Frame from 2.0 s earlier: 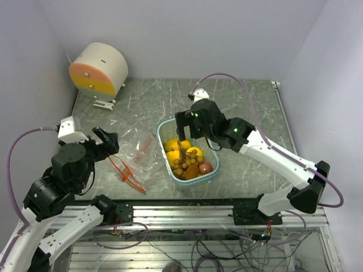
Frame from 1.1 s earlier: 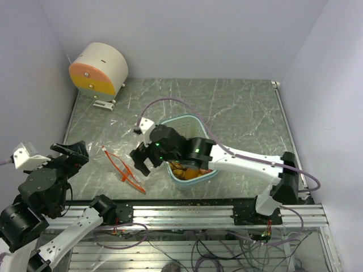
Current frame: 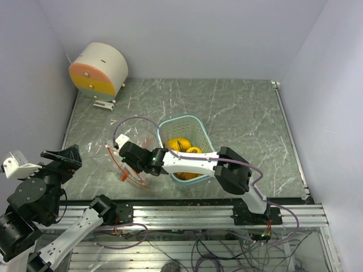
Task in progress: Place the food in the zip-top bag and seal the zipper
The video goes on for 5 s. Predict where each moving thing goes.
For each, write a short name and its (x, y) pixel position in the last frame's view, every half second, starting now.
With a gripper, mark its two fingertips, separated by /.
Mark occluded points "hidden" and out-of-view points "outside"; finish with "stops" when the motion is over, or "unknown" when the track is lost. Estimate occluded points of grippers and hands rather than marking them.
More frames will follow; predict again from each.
clear zip bag with orange zipper: (137, 158) (147, 118) (144, 130) (147, 128) (146, 130) (135, 127) (129, 127) (127, 126) (127, 131) (126, 136) (127, 137)
robot's left gripper: (61, 157)/(76, 145) (92, 147)/(107, 142) (127, 133)/(141, 131) (126, 136)/(138, 135) (131, 135)/(138, 133) (110, 131)/(110, 131) (116, 130)/(116, 130) (117, 126)/(117, 126) (119, 131)/(119, 131) (120, 137)/(120, 137) (122, 138)/(122, 138)
robot's right gripper: (134, 163)/(135, 162) (144, 124)/(145, 123) (144, 135)/(144, 135) (148, 133)/(148, 132) (147, 134)/(148, 134) (163, 126)/(164, 125) (142, 126)/(154, 117) (133, 133)/(146, 126) (132, 130)/(144, 125) (134, 130)/(147, 125) (132, 135)/(140, 131)

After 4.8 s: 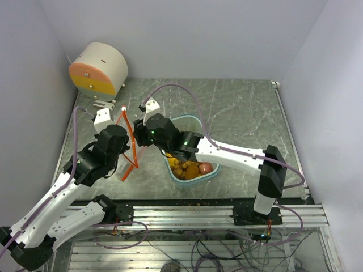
clear zip bag with orange zipper: (127, 137) (128, 137) (126, 138) (124, 139) (121, 140) (118, 141) (123, 139) (127, 140) stops
robot's left gripper: (121, 138)/(121, 138) (123, 138)/(123, 138) (123, 139)/(123, 139) (103, 144)/(103, 144) (105, 143)/(105, 143) (111, 141)/(111, 141) (116, 140)/(116, 140) (109, 146)/(109, 146) (112, 145)/(112, 145) (121, 142)/(121, 142) (121, 141)/(121, 141)
robot's right gripper: (133, 133)/(142, 129) (129, 137)/(139, 132) (134, 133)/(135, 133) (163, 124)/(164, 124) (135, 143)/(144, 136) (116, 143)/(125, 135) (126, 136)/(135, 131) (149, 132)/(150, 132) (142, 133)/(143, 132) (130, 134)/(143, 126) (138, 135)/(150, 130)

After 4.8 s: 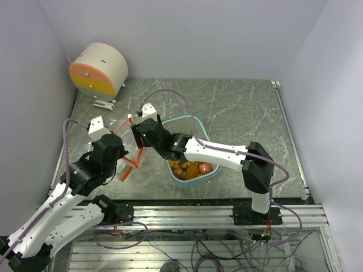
bunch of brown longans: (185, 160) (185, 160) (185, 160) (185, 160) (185, 160) (185, 158) (184, 151) (186, 143) stops
robot's left gripper: (121, 142)/(121, 142) (110, 140)/(110, 140) (106, 146)/(106, 146) (119, 143)/(119, 143) stops
robot's right gripper: (137, 136)/(150, 130) (150, 130)/(151, 130) (140, 134)/(147, 130) (157, 132)/(176, 124) (183, 152)/(203, 146) (186, 161)/(201, 156) (192, 151)/(195, 150) (188, 137)/(191, 135) (189, 138)/(193, 137) (185, 147)/(203, 141) (174, 138)/(193, 130)

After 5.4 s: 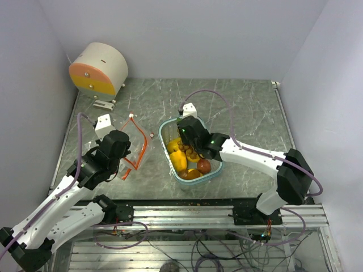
bunch of brown longans: (188, 143) (182, 137) (168, 136) (147, 141) (142, 140) (146, 141) (147, 140) stops
robot's left gripper: (122, 143)/(122, 143) (123, 143)/(123, 143) (126, 143)/(126, 143) (124, 143)/(124, 143) (124, 145)/(124, 145) (126, 144)/(126, 144) (135, 140)/(135, 140) (143, 140)/(143, 140) (136, 138)/(136, 138) (142, 137)/(142, 137) (142, 139)/(142, 139)
robot's right gripper: (183, 133)/(189, 131) (188, 122)/(190, 122) (163, 127)/(164, 126) (146, 129)/(147, 128) (142, 129)/(143, 129) (146, 131)/(148, 130) (142, 131)/(144, 130) (144, 125)/(146, 125) (147, 128)/(149, 127) (147, 124)/(149, 124) (140, 122)/(144, 122)

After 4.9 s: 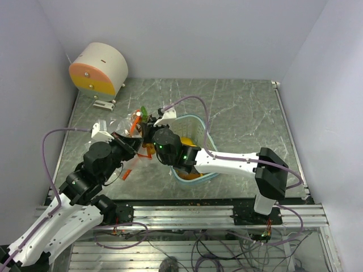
clear zip bag with orange zipper: (136, 142) (134, 150) (130, 149) (125, 146) (126, 145) (127, 144) (129, 142) (130, 139) (132, 138) (132, 138) (136, 130)
bunch of brown longans: (148, 136) (148, 143) (142, 138) (136, 132) (139, 130) (141, 130) (144, 128) (147, 126) (149, 126) (150, 126) (146, 127)
robot's left gripper: (142, 139)/(142, 139) (138, 140)/(138, 140) (132, 134)/(132, 134) (124, 127)/(124, 127) (128, 126)/(128, 126) (129, 125)/(129, 125) (128, 122)/(128, 122) (129, 118)/(129, 118) (131, 117)/(131, 117) (135, 118)/(135, 118) (118, 131)/(118, 131)
robot's right gripper: (142, 122)/(144, 122) (136, 124)/(149, 121) (168, 119)/(179, 118) (160, 127)/(166, 125) (147, 131)/(150, 129) (150, 137)/(151, 136) (164, 128)/(165, 124) (159, 124)/(162, 124) (155, 127)/(155, 125) (154, 129)/(154, 129) (165, 114)/(165, 114)

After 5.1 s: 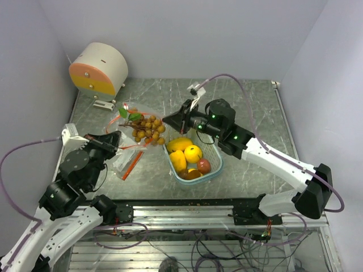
clear zip bag with orange zipper: (137, 128) (141, 129) (138, 137) (139, 140) (143, 142) (145, 150) stops
light blue basket: (191, 151) (191, 150) (195, 149) stops
bunch of brown longans: (145, 128) (146, 135) (143, 141) (141, 146) (143, 145) (144, 156) stops
brown kiwi: (192, 175) (193, 175) (194, 173) (194, 173) (194, 172) (195, 171) (195, 171) (195, 172) (194, 157) (171, 141) (154, 144)
yellow bell pepper: (178, 161) (179, 161) (181, 159) (182, 157) stops
robot's left gripper: (119, 131)/(119, 131) (136, 130)/(136, 130) (123, 127)/(123, 127) (128, 140)/(128, 140) (131, 134)/(131, 134) (132, 139)/(132, 139) (140, 140)/(140, 140) (139, 138)/(139, 138) stops
robot's right gripper: (163, 119)/(163, 119) (161, 129)/(162, 128) (164, 135)/(164, 134) (156, 128)/(157, 127) (170, 125)/(186, 118) (188, 147)/(206, 141) (186, 162)/(203, 154) (189, 175)/(200, 169) (191, 160)/(198, 157) (169, 139)/(175, 135) (147, 144)/(154, 140)

